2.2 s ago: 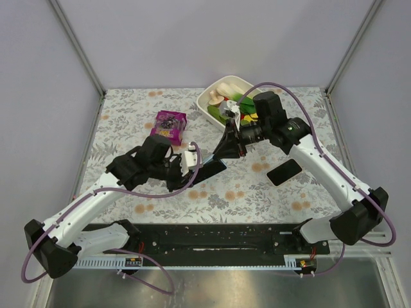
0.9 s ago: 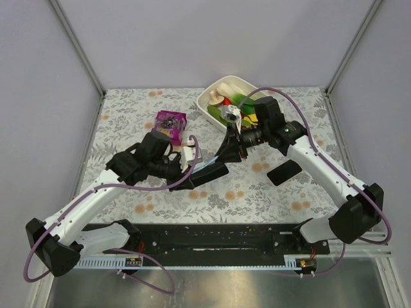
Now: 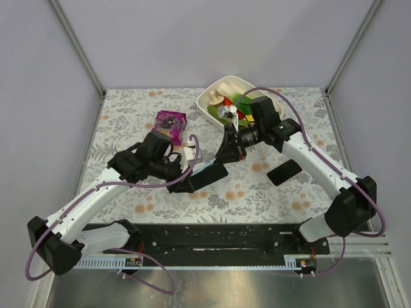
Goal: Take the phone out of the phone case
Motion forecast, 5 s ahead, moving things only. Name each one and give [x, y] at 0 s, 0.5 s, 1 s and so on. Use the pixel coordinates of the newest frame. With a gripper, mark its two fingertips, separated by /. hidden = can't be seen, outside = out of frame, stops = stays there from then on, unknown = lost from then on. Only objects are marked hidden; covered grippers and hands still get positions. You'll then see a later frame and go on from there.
left gripper: [195, 191]/[191, 184] [196, 195]/[192, 187] [197, 199]/[193, 191] [198, 193]/[194, 185] [199, 188]/[196, 180] [200, 183]/[196, 176] [198, 187]/[194, 180] [194, 190]/[191, 184] [191, 192]/[189, 185] [192, 189]/[190, 182] [198, 181]/[195, 175]
right gripper: [215, 157]/[215, 162] [213, 159]/[214, 164] [212, 162]/[213, 166] [214, 160]/[215, 164] [216, 157]/[217, 162] [218, 155]/[218, 161] [218, 162]/[219, 166] [214, 167]/[216, 171] [211, 171]/[213, 173] [212, 165]/[213, 170] [216, 150]/[214, 162]

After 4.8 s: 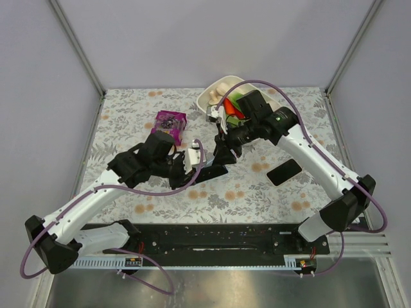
black phone in light blue case: [206, 172] [213, 166] [214, 161] [213, 154] [211, 147] [211, 147] [211, 147] [210, 148] [207, 154] [206, 171] [204, 156]
left gripper: [196, 184]/[193, 176] [203, 177]/[199, 171] [205, 173]/[201, 166] [207, 169]/[203, 163] [208, 165]/[204, 161] [209, 165]/[204, 160] [209, 165]/[204, 161] [208, 166]/[203, 162] [206, 171]/[201, 167] [203, 186]/[199, 181] [203, 172]/[199, 168]
right gripper: [214, 154]/[213, 164] [220, 143]/[217, 157] [225, 136]/[221, 150] [229, 134]/[226, 149] [233, 132]/[230, 147] [231, 133]/[228, 143] [232, 134]/[229, 142] [231, 136]/[229, 143] [227, 143]/[228, 150] [222, 153]/[225, 158] [223, 131]/[230, 137]

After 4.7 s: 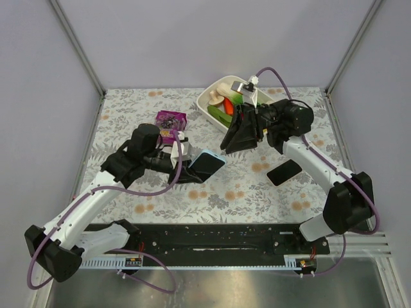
black phone in light blue case: [205, 166] [202, 146] [197, 137] [193, 127] [190, 122] [191, 127] [190, 131] [190, 137] [189, 149] [188, 161] [186, 166]
left gripper: [202, 182]/[198, 177] [203, 164]/[199, 161] [202, 155]/[198, 152] [201, 146]/[197, 143] [200, 142]/[196, 139] [200, 146]/[196, 143] [200, 150]/[196, 148] [199, 156]/[195, 153] [196, 166]/[192, 162] [192, 175]/[188, 171] [190, 179]/[187, 175]
right gripper: [221, 148]/[226, 153] [224, 116]/[234, 123] [218, 109]/[224, 118] [212, 102]/[213, 113] [206, 99]/[205, 110] [204, 102]/[202, 111] [204, 108]/[202, 114] [204, 118]/[204, 124] [203, 133]/[205, 140] [201, 148]/[203, 155] [200, 154]/[202, 158]

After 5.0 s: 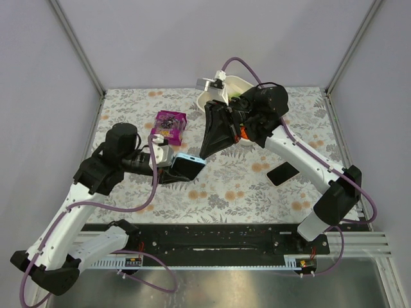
black phone in light blue case: [186, 167] [189, 149] [190, 148] [191, 146] [190, 149] [189, 161] [192, 170] [193, 167] [192, 159] stops
left gripper: [190, 180]/[187, 175] [194, 166]/[191, 161] [195, 165]/[192, 161] [196, 164]/[192, 160] [196, 167]/[192, 163] [194, 176]/[191, 172] [194, 180]/[191, 175] [193, 178]/[191, 173] [194, 175]/[191, 170] stops
right gripper: [200, 155]/[202, 158] [195, 129]/[201, 136] [199, 128]/[202, 136] [204, 128]/[203, 138] [205, 131]/[204, 140] [203, 146]/[203, 154] [197, 162]/[199, 168] [196, 150]/[201, 155] [201, 134]/[206, 144] [202, 132]/[203, 144] [198, 134]/[199, 144]

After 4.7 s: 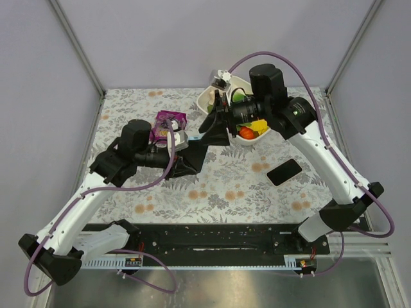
black phone in light blue case: [194, 154] [194, 158] [193, 161] [192, 166] [196, 162] [194, 154] [197, 143] [201, 141] [209, 131] [214, 109] [210, 104]
left gripper: [197, 172]/[193, 167] [195, 175]/[192, 170] [193, 178]/[190, 173] [190, 182]/[188, 177] [194, 177]/[191, 171] [196, 171]/[193, 166] [205, 163]/[201, 159] [208, 162]/[202, 153] [207, 158]/[198, 136] [208, 146]/[198, 122] [207, 136]/[198, 121]
right gripper: [199, 132]/[200, 144] [197, 136]/[198, 144] [195, 141]/[196, 146] [197, 145]/[198, 151] [207, 138]/[205, 154] [213, 145]/[210, 168] [208, 139]/[203, 156] [204, 141]/[201, 145] [211, 131]/[208, 135] [215, 111]/[211, 114] [212, 106]/[209, 109]

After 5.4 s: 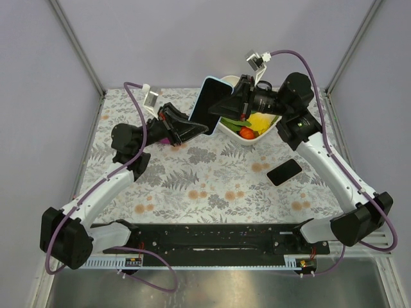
black phone in light blue case: [210, 106] [214, 127] [213, 152] [211, 159] [210, 161] [209, 163] [207, 164] [204, 165] stops
left gripper: [209, 129]/[205, 126] [207, 147]/[204, 143] [202, 167]/[198, 161] [199, 170]/[195, 165] [198, 173]/[193, 167] [196, 174]/[191, 168] [192, 176]/[189, 170] [190, 176]/[187, 170] stops
right gripper: [212, 107]/[209, 110] [225, 110]/[214, 131] [227, 127]/[222, 148] [222, 138]/[220, 150] [220, 144]/[220, 151] [220, 147]/[220, 152] [218, 150]/[219, 154] [216, 150]/[218, 155] stops

